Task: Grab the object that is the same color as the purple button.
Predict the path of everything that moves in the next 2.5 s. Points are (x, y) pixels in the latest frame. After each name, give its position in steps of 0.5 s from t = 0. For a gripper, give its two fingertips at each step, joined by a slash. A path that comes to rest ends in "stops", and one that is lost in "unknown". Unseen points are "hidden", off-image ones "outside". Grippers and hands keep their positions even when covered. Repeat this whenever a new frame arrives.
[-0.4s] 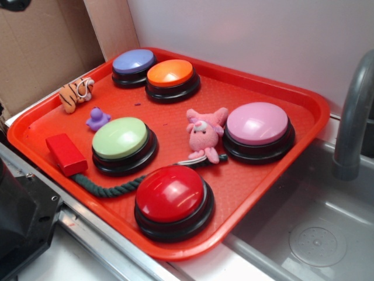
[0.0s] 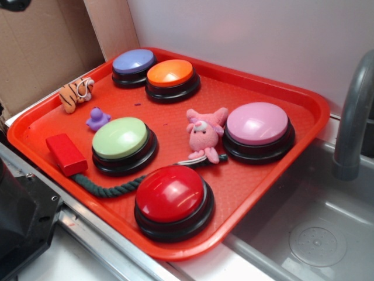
robot's right gripper: outside/(21, 15) (3, 30)/(43, 31) (25, 69)/(70, 64) (43, 93)/(87, 87) (67, 117)/(108, 110) (87, 129)/(117, 124)

